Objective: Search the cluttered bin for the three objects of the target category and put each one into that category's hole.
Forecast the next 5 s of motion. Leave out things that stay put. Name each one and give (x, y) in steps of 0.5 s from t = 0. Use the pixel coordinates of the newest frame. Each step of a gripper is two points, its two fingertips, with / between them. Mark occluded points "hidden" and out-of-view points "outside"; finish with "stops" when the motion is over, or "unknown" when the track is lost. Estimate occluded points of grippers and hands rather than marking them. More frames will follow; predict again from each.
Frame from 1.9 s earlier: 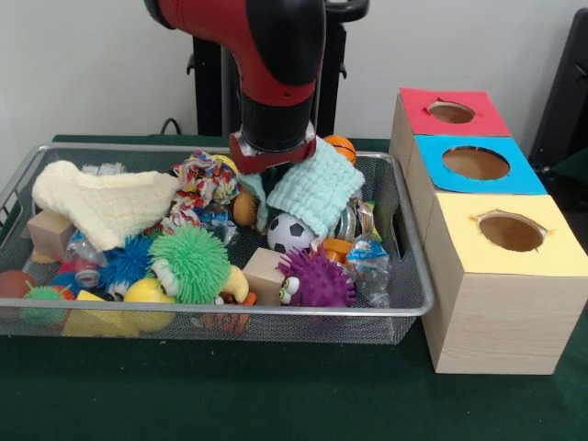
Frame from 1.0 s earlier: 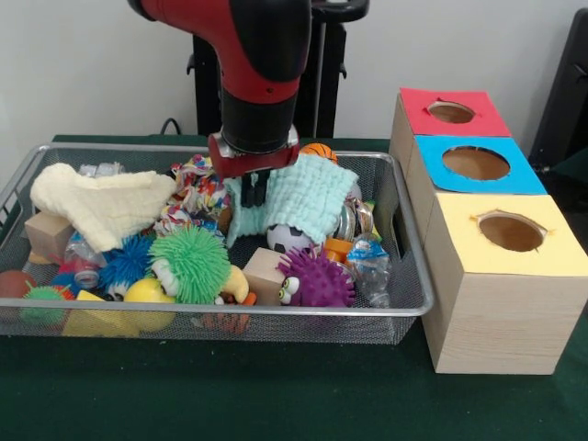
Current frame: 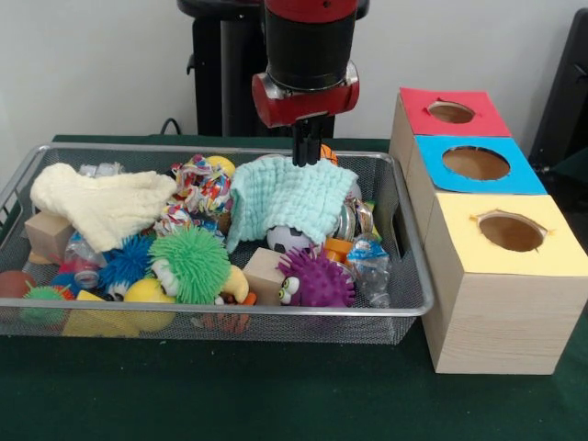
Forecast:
yellow plush duck: (231, 282) (231, 282) (231, 282) (231, 282) (231, 282) (231, 284) (231, 282) (222, 282) (216, 286) (220, 287) (227, 288)
green spiky ball with eyes: (189, 266) (189, 266) (189, 266) (189, 266) (189, 266) (187, 267) (185, 267) (174, 265) (166, 267) stops
gripper: (302, 164)/(302, 164) (290, 180)/(290, 180) (251, 221)/(251, 221) (224, 249)/(224, 249) (219, 269)/(219, 269) (224, 279)/(224, 279) (226, 272)/(226, 272) (210, 276)/(210, 276) (196, 290)/(196, 290) (211, 293)/(204, 295) (231, 292)/(199, 300)

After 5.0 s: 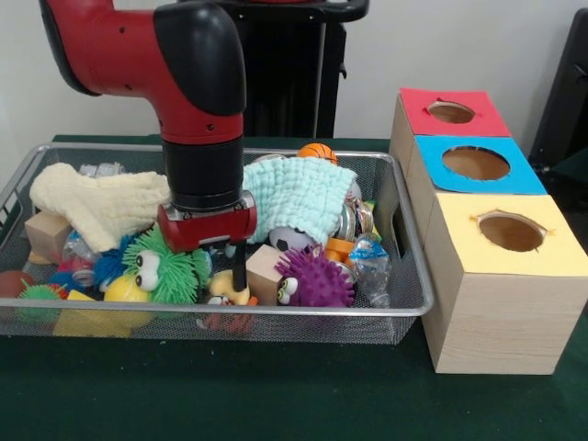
yellow plush duck: (228, 288) (230, 289) (227, 290) (227, 290) (238, 277) (268, 243) (273, 210) (271, 159) (293, 109) (322, 77) (339, 80)
green spiky ball with eyes: (165, 267) (169, 272) (169, 277) (172, 280) (189, 289) (201, 294) stops
wooden cube: (267, 274) (269, 275) (267, 275) (266, 275) (276, 269) (294, 260) (289, 263) stops
striped plush tiger: (229, 316) (231, 319) (231, 322) (231, 322) (248, 310) (267, 289) (257, 285) stops
gripper: (231, 292)/(199, 300) (235, 299)/(203, 308) (235, 310)/(206, 318) (221, 314)/(218, 315) (226, 308)/(224, 309) (281, 260)/(278, 261) (283, 215)/(281, 216) (276, 179)/(274, 180) (302, 121)/(299, 121) (328, 89)/(325, 89) (344, 88)/(341, 88)

